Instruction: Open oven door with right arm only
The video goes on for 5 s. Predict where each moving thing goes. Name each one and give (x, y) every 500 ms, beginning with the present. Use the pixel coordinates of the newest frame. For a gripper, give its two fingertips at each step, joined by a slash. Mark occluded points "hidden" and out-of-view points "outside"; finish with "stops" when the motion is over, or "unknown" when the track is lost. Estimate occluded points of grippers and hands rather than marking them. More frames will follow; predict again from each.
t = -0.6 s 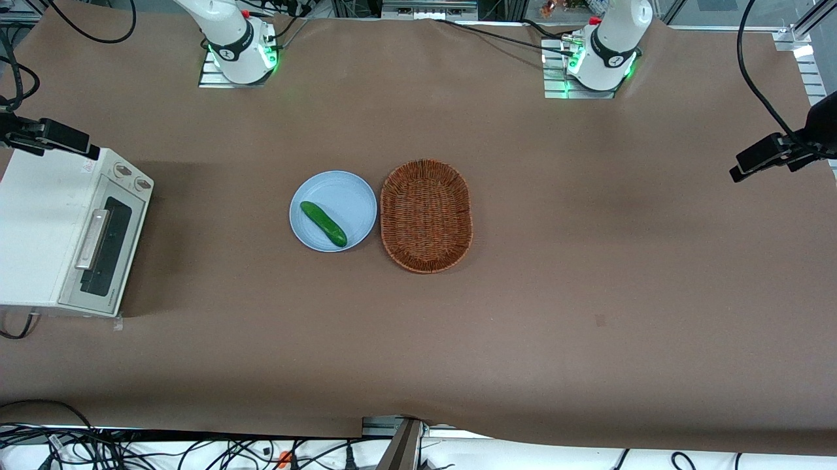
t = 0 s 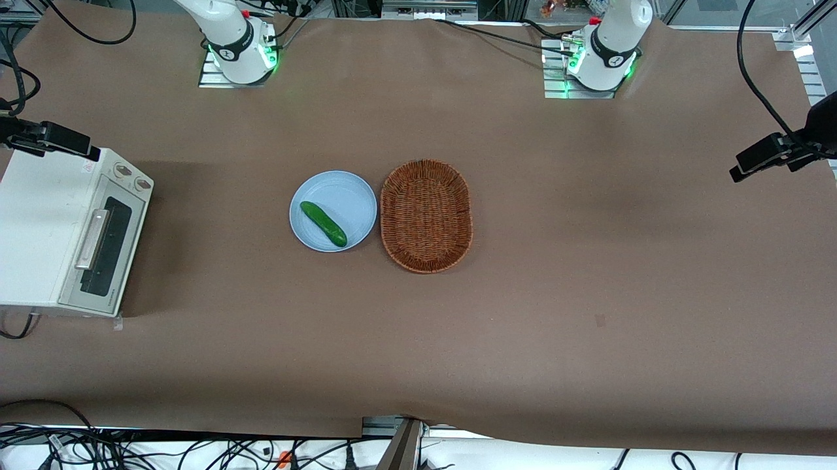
oven door with glass window: (107, 248) (107, 248) (107, 248) (107, 248) (107, 248) (107, 248) (107, 248) (107, 248) (109, 248) (111, 248) (124, 248)
gripper: (47, 152)/(96, 156) (71, 148)/(118, 152) (95, 168)/(143, 171) (125, 197)/(155, 197) (121, 214)/(121, 214) (96, 227)/(96, 227) (91, 229)/(92, 229) (88, 230)/(89, 230) (91, 231)/(91, 231) (109, 233)/(109, 233) (142, 241)/(142, 240)

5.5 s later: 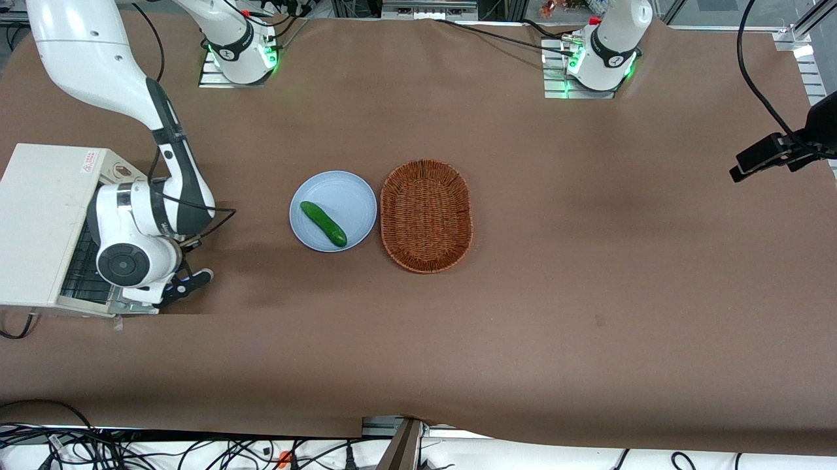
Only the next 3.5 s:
oven door with glass window: (144, 252) (158, 257) stops
gripper: (180, 252)/(180, 252) (199, 260)/(199, 260) (199, 255)/(199, 255) (203, 247)/(203, 247) (176, 250)/(190, 251) (122, 237)/(163, 234) (68, 195)/(116, 192) (38, 169)/(91, 165)

